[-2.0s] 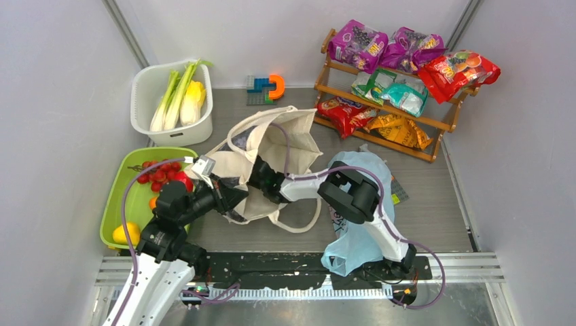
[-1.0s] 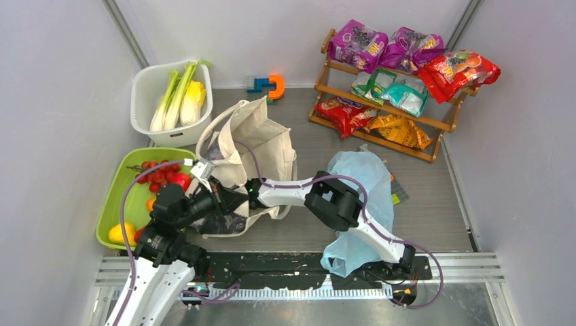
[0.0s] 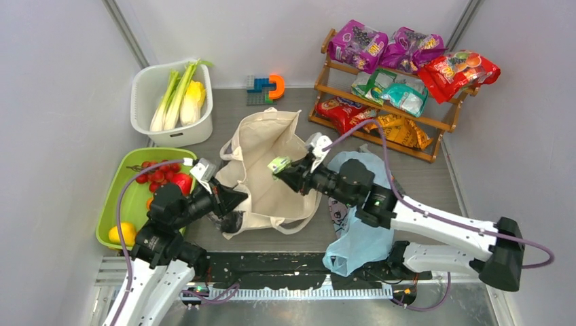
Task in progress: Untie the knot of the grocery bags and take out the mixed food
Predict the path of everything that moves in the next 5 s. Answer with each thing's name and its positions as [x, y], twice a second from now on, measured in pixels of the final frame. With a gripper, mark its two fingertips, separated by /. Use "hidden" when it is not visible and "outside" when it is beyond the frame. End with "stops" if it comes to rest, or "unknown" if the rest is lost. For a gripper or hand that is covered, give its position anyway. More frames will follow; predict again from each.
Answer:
beige canvas tote bag: [265, 173] [250, 165] stops
light blue plastic bag: [359, 212] [360, 211] [360, 211] [360, 211] [360, 211] [360, 211] [360, 211] [360, 211] [360, 212] [359, 223] [352, 227]
small green snack packet: [280, 166] [342, 82] [340, 77] [334, 76] hidden hidden hidden [334, 75] stops
robot's left gripper: [246, 192]/[247, 193] [221, 172]/[222, 172] [219, 169]/[220, 169] [220, 168]/[220, 169] [220, 167]/[220, 168] [220, 167]/[221, 167] [220, 167]/[221, 167] [219, 168]/[220, 168] [221, 170]/[222, 170] stops
robot's right gripper: [277, 169]/[280, 166] [342, 89]/[347, 88] [344, 87]/[348, 87] [336, 91]/[340, 91] [336, 81]/[339, 80] [328, 76]/[350, 73] [326, 87]/[350, 83] [317, 104]/[343, 98] [339, 139]/[367, 137] [342, 203]/[368, 202] [326, 208]/[350, 206]

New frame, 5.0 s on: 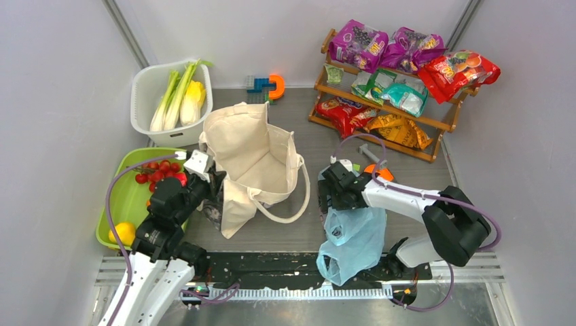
beige canvas tote bag: [249, 165] [251, 165] [255, 165] [256, 166] [255, 166] [258, 161] [257, 158] [256, 155] [256, 143] [259, 125] [258, 119]
light blue plastic bag: [352, 227] [341, 225] [348, 146] [302, 92] [265, 147] [255, 166] [255, 163] [256, 161] [260, 144] [263, 125] [261, 118]
robot's left gripper: [225, 171]/[226, 171] [226, 171]/[227, 172] [237, 174]/[238, 174] [233, 172]/[234, 172] [230, 172]/[231, 172] [226, 173]/[226, 173] [226, 173]/[227, 173] [226, 171]/[226, 171] [223, 151]/[224, 151] [221, 127]/[222, 127] [203, 107]/[220, 99]
robot's right gripper: [326, 208]/[350, 206] [335, 201]/[335, 201] [348, 124]/[349, 124] [295, 64]/[296, 64] [244, 162]/[245, 161] [245, 174]/[246, 173] [252, 172]/[260, 166] [238, 151]/[259, 133] [278, 120]/[305, 108] [294, 129]/[320, 123] [318, 123]/[344, 120]

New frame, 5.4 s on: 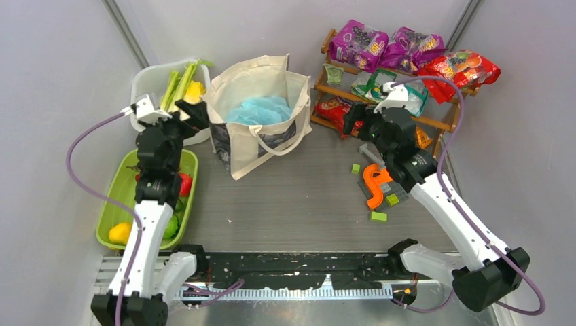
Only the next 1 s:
robot's left gripper: [177, 112]/[203, 102] [148, 145]/[182, 138] [144, 161]/[176, 151]
robot's right gripper: [344, 116]/[372, 117] [394, 120]/[428, 124] [412, 137]/[446, 145]

